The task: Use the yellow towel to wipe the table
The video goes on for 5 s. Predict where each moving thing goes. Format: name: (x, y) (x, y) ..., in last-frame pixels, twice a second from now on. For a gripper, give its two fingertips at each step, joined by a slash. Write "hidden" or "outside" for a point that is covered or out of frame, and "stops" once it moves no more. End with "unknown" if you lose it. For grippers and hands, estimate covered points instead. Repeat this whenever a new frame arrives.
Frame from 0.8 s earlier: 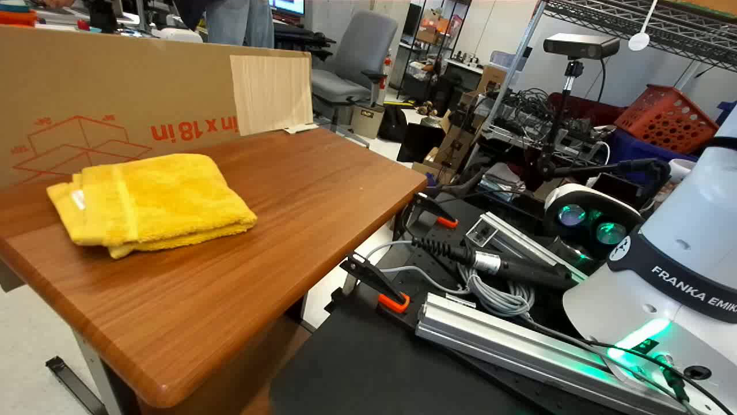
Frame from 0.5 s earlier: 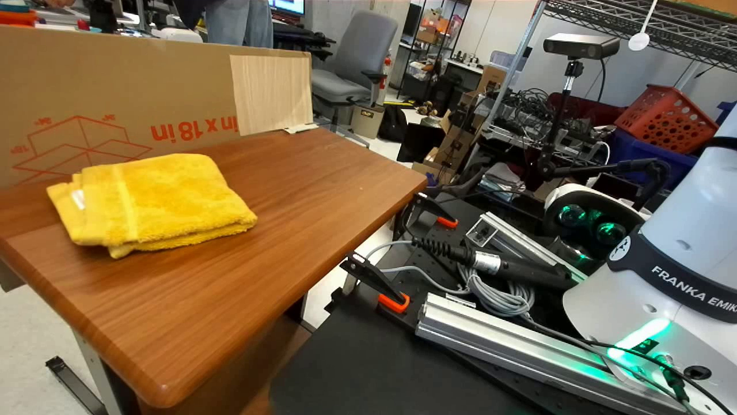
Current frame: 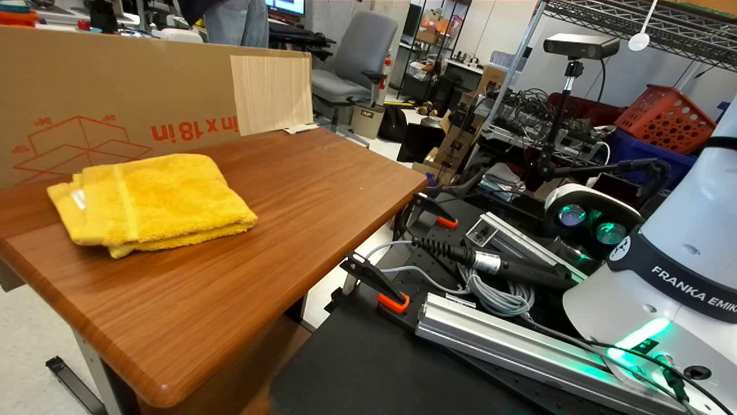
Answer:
yellow towel: (152, 203) (152, 203) (152, 203) (152, 203) (152, 203) (154, 204) (186, 200) (240, 190) (266, 186) (273, 180) (280, 175)
gripper: (353, 0)/outside (325, 22)/(262, 3) (318, 62)/(254, 50) (225, 112)/(132, 94) (172, 148)/(81, 127) (181, 187)/(94, 180) (245, 200)/(175, 208) (304, 180)/(246, 186) (340, 175)/(286, 182) (320, 181)/(265, 186) (302, 194)/(250, 196)

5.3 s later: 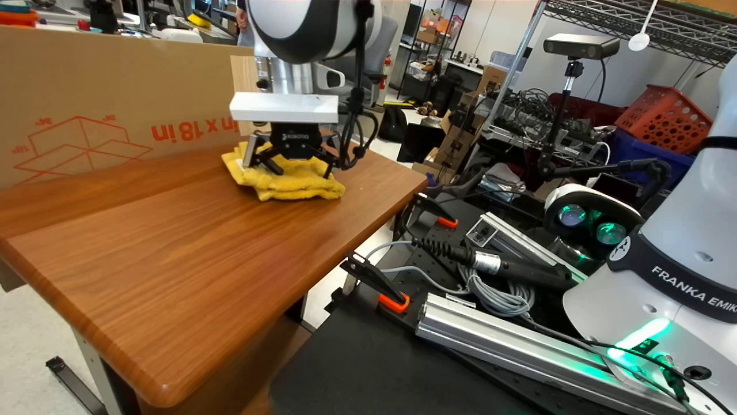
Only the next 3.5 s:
yellow towel: (283, 172) (336, 170) (329, 178) (282, 203) (226, 233) (232, 193) (300, 183) (369, 172)
gripper: (323, 188)/(276, 188) (374, 186)/(331, 187) (367, 187)/(323, 194) (333, 200)/(284, 219) (286, 218)/(229, 250) (290, 183)/(239, 203) (358, 165)/(318, 175) (409, 173)/(372, 186)

